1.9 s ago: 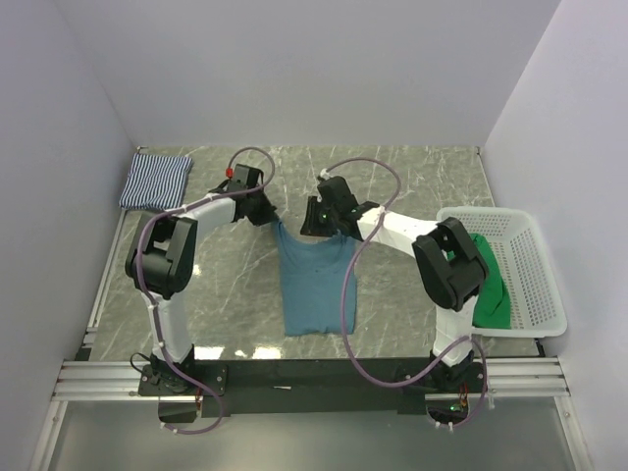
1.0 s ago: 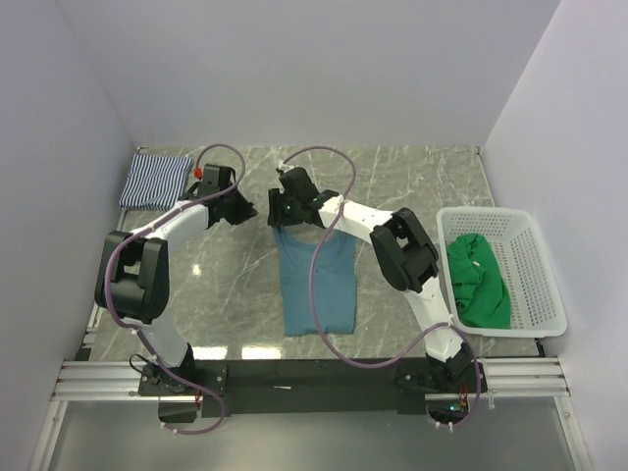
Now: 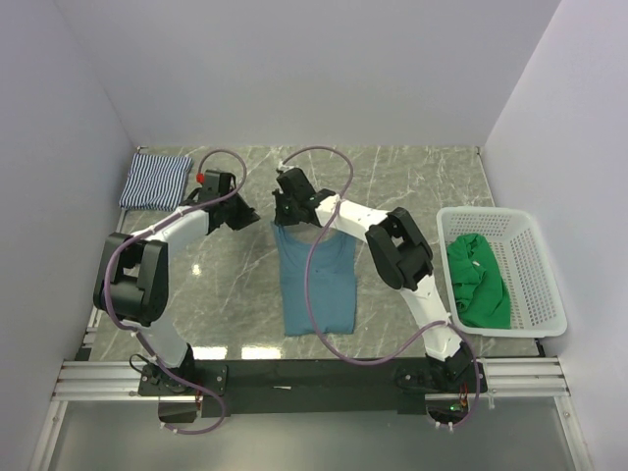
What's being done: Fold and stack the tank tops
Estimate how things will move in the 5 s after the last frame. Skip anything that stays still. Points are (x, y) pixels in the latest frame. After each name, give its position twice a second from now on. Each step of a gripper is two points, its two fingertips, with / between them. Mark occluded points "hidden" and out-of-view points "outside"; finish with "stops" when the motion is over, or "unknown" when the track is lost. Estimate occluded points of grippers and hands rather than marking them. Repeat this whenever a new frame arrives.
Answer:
robot's left gripper: (258, 218)/(258, 218) (265, 223)/(266, 223) (275, 238)/(275, 238) (283, 242)/(284, 242) (292, 241)/(293, 240) (318, 264)/(319, 263) (335, 288)/(336, 288) (341, 306)/(342, 306) stops
robot's right gripper: (276, 222)/(276, 222) (292, 213)/(292, 213) (298, 215)/(298, 215) (298, 219)/(305, 219) (339, 195)/(350, 197) (356, 217)/(367, 219) (353, 224)/(362, 226) (356, 223)/(356, 223) (352, 219)/(355, 220) stops

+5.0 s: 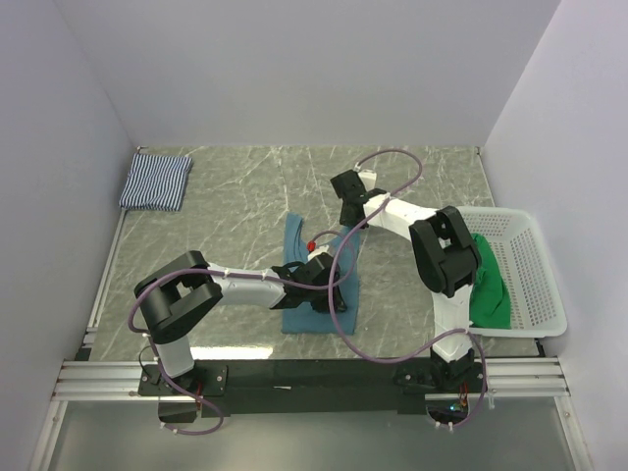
blue tank top: (321, 280) (321, 280) (321, 280) (322, 281) (321, 281) (321, 281) (321, 281) (321, 281) (322, 283) (323, 288) (324, 293)
robot's left gripper: (344, 308)/(345, 308) (345, 308)/(345, 308) (346, 309)/(346, 309) (346, 309)/(348, 309) (340, 295)/(348, 294) (277, 315)/(288, 310) (273, 332)/(285, 326) (280, 332)/(290, 327) (284, 331)/(290, 327) (287, 329)/(287, 329) (278, 334)/(278, 334)
robot's right gripper: (350, 222)/(355, 223) (356, 222)/(356, 222) (345, 221)/(345, 221) (340, 218)/(349, 218) (344, 187)/(356, 189) (355, 281)/(366, 283) (355, 328)/(365, 331) (350, 329)/(360, 333) (347, 331)/(356, 335) (353, 331)/(353, 331) (361, 345)/(361, 345)

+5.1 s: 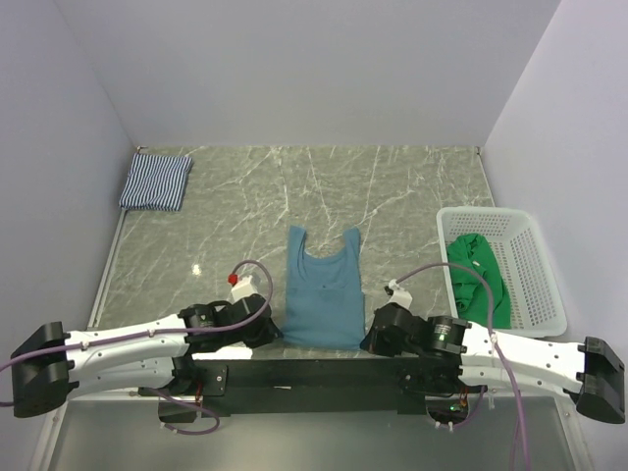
blue tank top: (325, 294) (325, 280) (324, 267) (324, 254) (325, 250) (327, 249) (316, 243) (306, 237) (289, 227) (239, 198) (206, 182)
robot's left gripper: (281, 334)/(281, 334) (291, 295)/(291, 295) (290, 230)/(290, 230) (272, 216)/(285, 207) (270, 246)/(288, 236) (281, 252)/(298, 245) (296, 247)/(309, 242) (307, 247)/(307, 247) (268, 218)/(268, 218) (221, 185)/(221, 185) (188, 170)/(188, 170)
robot's right gripper: (361, 345)/(361, 345) (360, 302)/(360, 302) (365, 244)/(365, 244) (361, 224)/(369, 226) (354, 250)/(362, 251) (359, 253)/(366, 255) (359, 253)/(366, 255) (359, 251)/(366, 253) (360, 229)/(373, 232) (355, 224)/(367, 228) (341, 230)/(352, 233)

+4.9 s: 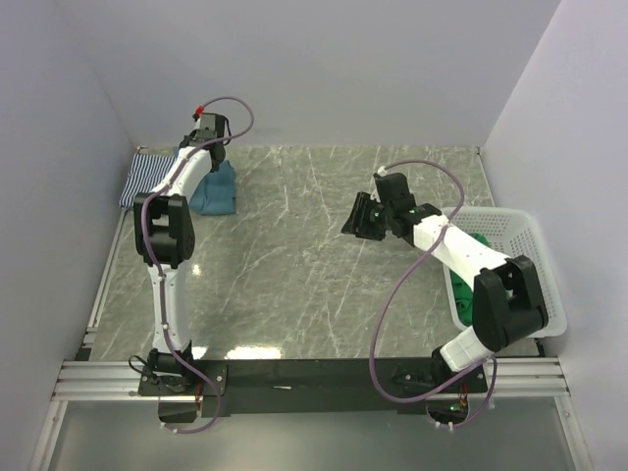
blue tank top: (208, 184) (194, 169) (183, 167) (175, 164) (170, 166) (165, 175) stops
robot's left gripper: (188, 171)/(188, 171) (177, 153)/(177, 153) (165, 152)/(165, 152) (157, 146)/(157, 146) (151, 145)/(152, 145) (124, 151)/(146, 146) (163, 143)/(185, 130) (278, 215)/(302, 214) (286, 225)/(309, 225) (291, 228)/(310, 229) (294, 228)/(309, 229)
robot's right gripper: (342, 230)/(353, 234) (333, 227)/(345, 230) (333, 227)/(344, 230) (333, 230)/(344, 233) (330, 231)/(342, 234) (329, 232)/(340, 235) (342, 223)/(355, 226) (448, 207)/(466, 223) (478, 262)/(490, 284) (475, 270)/(476, 273) (491, 228)/(491, 228)

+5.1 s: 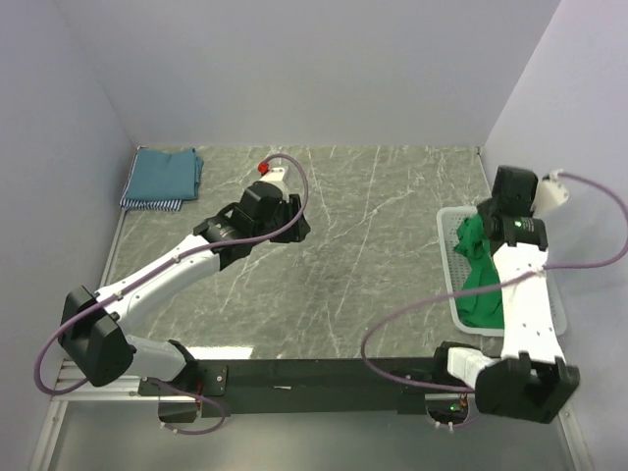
green tank top: (482, 272) (439, 211) (402, 196) (371, 220) (341, 245) (334, 250) (334, 250) (333, 245) (349, 241) (369, 242) (372, 244)
robot's left gripper: (294, 227)/(309, 228) (260, 193)/(275, 191) (248, 194)/(264, 192) (241, 206)/(258, 202) (275, 270)/(292, 269) (302, 290)/(319, 292) (294, 284)/(312, 285) (284, 282)/(302, 282) (287, 283)/(302, 283) (302, 296)/(317, 295) (335, 304)/(348, 304)
robot's right gripper: (492, 211)/(492, 211) (437, 143)/(437, 143) (413, 110)/(413, 110) (362, 131)/(362, 131) (358, 197)/(372, 200) (359, 297)/(368, 298) (348, 319)/(357, 321) (350, 313)/(350, 313) (369, 216)/(369, 216) (422, 219)/(422, 219) (417, 230)/(417, 230)

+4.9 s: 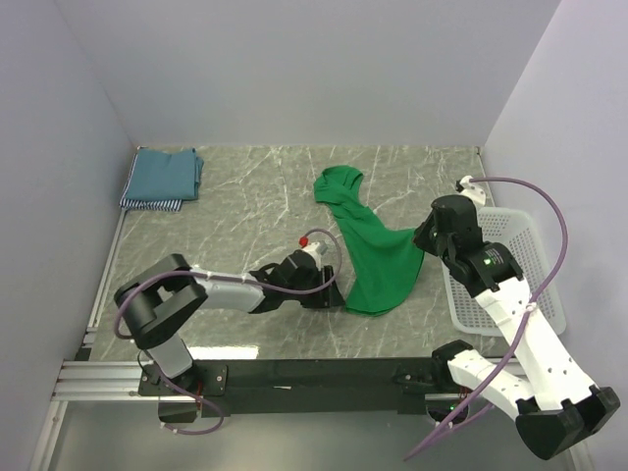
green tank top: (372, 244) (372, 244) (368, 237) (353, 227) (329, 217) (302, 169) (306, 197) (312, 247) stops
robot's left gripper: (330, 303)/(344, 304) (348, 313)/(355, 312) (331, 280)/(331, 280) (246, 174)/(246, 174) (227, 135)/(227, 135) (217, 67)/(217, 67) (237, 257)/(237, 257) (231, 272)/(238, 266) (211, 200)/(220, 194) (181, 160)/(191, 153) (185, 169)/(194, 162)
robot's right gripper: (418, 230)/(418, 230) (420, 231)/(420, 231) (424, 222)/(424, 222) (466, 161)/(466, 161) (433, 133)/(433, 133) (391, 74)/(391, 74) (393, 254)/(393, 254) (389, 280)/(397, 284) (300, 282)/(309, 283) (221, 298)/(230, 297) (224, 304)/(234, 303)

